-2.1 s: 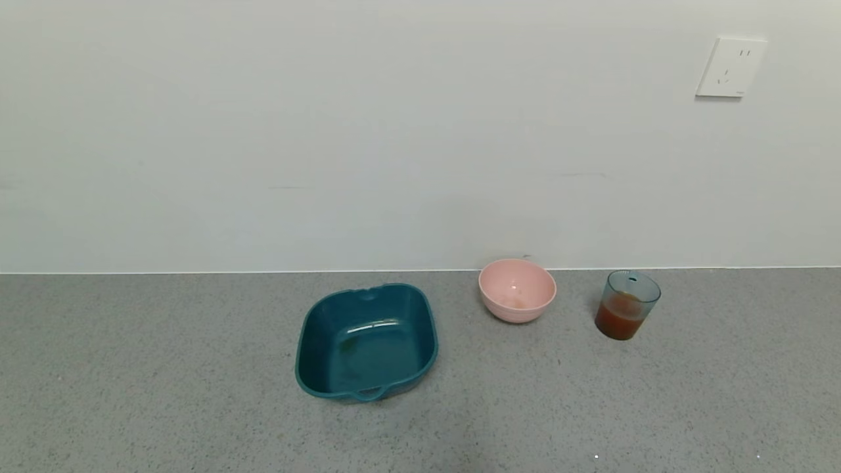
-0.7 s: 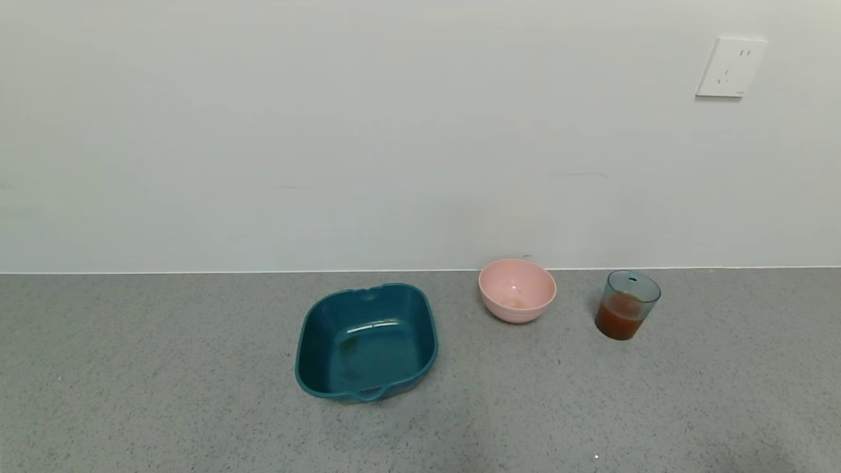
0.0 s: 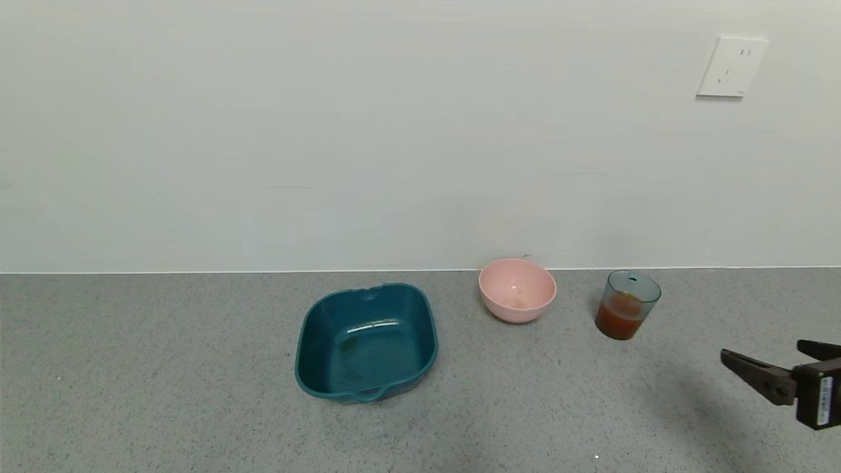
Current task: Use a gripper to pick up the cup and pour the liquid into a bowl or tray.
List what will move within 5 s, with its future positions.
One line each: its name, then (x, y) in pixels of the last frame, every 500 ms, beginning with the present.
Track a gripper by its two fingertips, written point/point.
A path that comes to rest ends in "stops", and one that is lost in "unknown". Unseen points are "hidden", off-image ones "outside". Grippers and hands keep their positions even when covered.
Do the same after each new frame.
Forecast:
robot's right gripper: (738, 354)/(815, 345) (653, 358)/(716, 351) (621, 338)/(681, 336) (610, 326)/(666, 329) (602, 314)/(655, 319) (597, 306)/(648, 311) (598, 302)/(648, 307) (595, 302)/(644, 308) (593, 299)/(642, 305) stops

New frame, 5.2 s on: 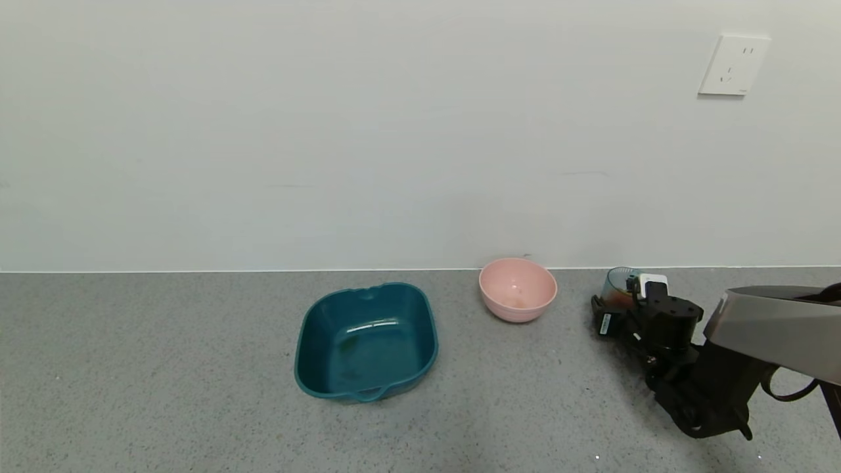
translucent blue cup: (623, 301) (623, 299) (627, 285) (627, 263) (619, 249) (601, 247) (584, 244) (572, 244) (566, 246) stops
robot's right gripper: (598, 299)/(637, 303) (598, 299)/(637, 303) (601, 291)/(641, 295) (603, 268)/(644, 271) (594, 254)/(636, 252) (583, 257)/(624, 246) (570, 261)/(607, 243) (565, 262)/(599, 237) (565, 266)/(594, 237) (564, 266)/(586, 234) (570, 260)/(586, 226)

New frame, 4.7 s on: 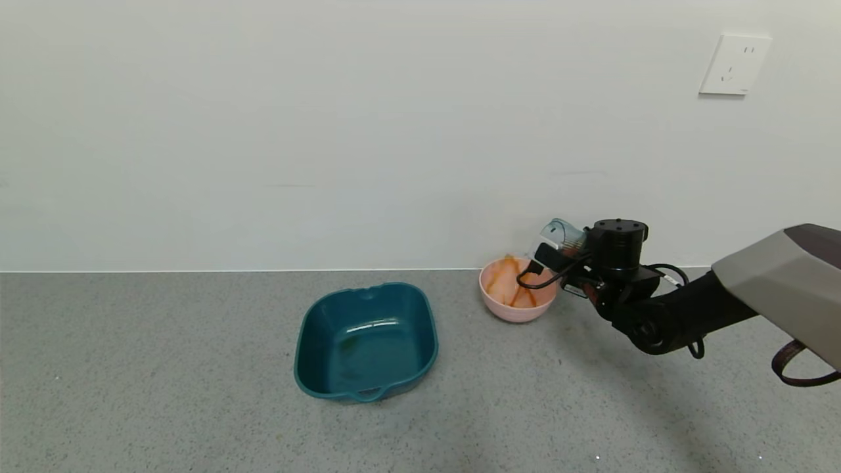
translucent blue cup: (562, 244) (562, 242) (562, 239) (562, 236) (558, 237) (551, 240) (545, 243) (543, 245) (545, 246) (546, 247) (554, 247)
robot's right gripper: (568, 263)/(587, 230) (571, 259)/(586, 225) (573, 257)/(584, 221) (576, 251)/(583, 215) (574, 250)/(576, 213) (572, 251)/(569, 215) (569, 253)/(562, 217) (566, 255)/(558, 219) (566, 256)/(558, 221) (568, 258)/(561, 222) (570, 264)/(576, 227)

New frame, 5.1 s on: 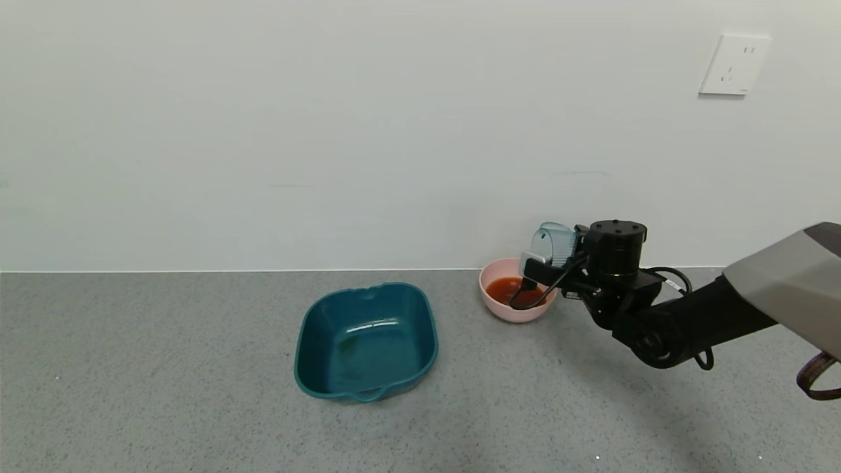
translucent blue cup: (556, 247) (574, 254) (588, 259) (605, 259) (622, 258) (639, 258) (637, 278) (636, 293) (636, 298) stops
robot's right gripper: (570, 266)/(580, 229) (574, 279)/(600, 245) (577, 282)/(618, 258) (581, 267)/(630, 256) (588, 272)/(638, 269) (612, 269)/(658, 269) (616, 286)/(659, 288) (613, 299)/(654, 302) (613, 302)/(653, 305) (610, 305)/(656, 308) (614, 306)/(664, 308)

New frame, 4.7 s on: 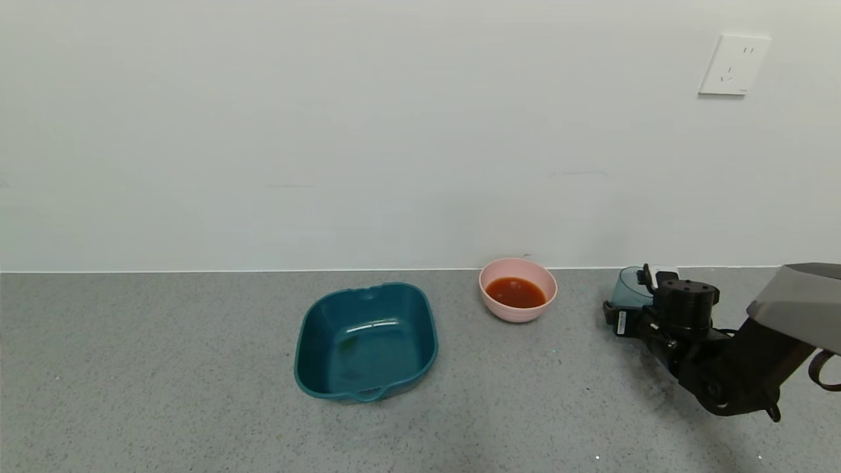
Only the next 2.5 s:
robot's right gripper: (610, 304)/(658, 307) (622, 302)/(676, 304) (674, 295)/(744, 295) (793, 311)/outside outside outside

